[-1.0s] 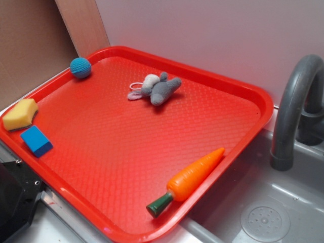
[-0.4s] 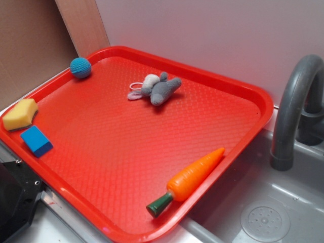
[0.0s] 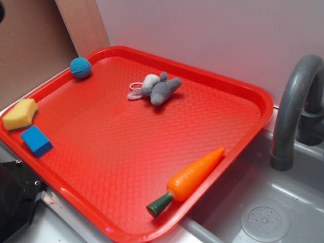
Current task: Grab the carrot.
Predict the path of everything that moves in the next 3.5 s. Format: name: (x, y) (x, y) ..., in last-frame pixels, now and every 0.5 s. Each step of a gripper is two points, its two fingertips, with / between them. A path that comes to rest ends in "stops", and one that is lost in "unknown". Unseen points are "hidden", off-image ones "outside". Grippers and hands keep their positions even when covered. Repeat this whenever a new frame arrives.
orange toy carrot with green stem: (189, 180) (189, 180) (189, 180) (189, 180) (187, 181) (186, 180) (128, 116) (58, 47)
robot's right gripper: outside (52, 52)/(71, 48) (107, 107)/(133, 111) (147, 152)/(178, 160) (175, 177)/(206, 190) (178, 178)/(198, 189) (123, 113)/(143, 124) (33, 32)/(59, 36)

